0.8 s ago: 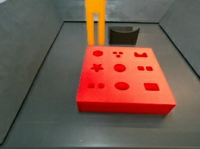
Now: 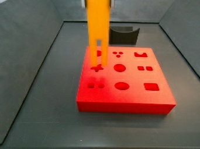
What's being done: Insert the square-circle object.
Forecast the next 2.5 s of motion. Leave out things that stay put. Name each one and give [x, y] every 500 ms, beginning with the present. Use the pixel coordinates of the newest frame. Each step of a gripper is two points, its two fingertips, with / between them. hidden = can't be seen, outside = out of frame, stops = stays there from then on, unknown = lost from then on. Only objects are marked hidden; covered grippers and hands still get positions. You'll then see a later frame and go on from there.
orange two-pronged peg: [98, 29] [98, 38] [97, 48] [96, 57] [96, 67] [98, 76]
robot gripper: [85, 8]/[112, 8] [84, 19]/[111, 20] [83, 31]/[110, 31] [83, 42]/[110, 42] [84, 52]/[109, 53] [87, 62]/[110, 62]

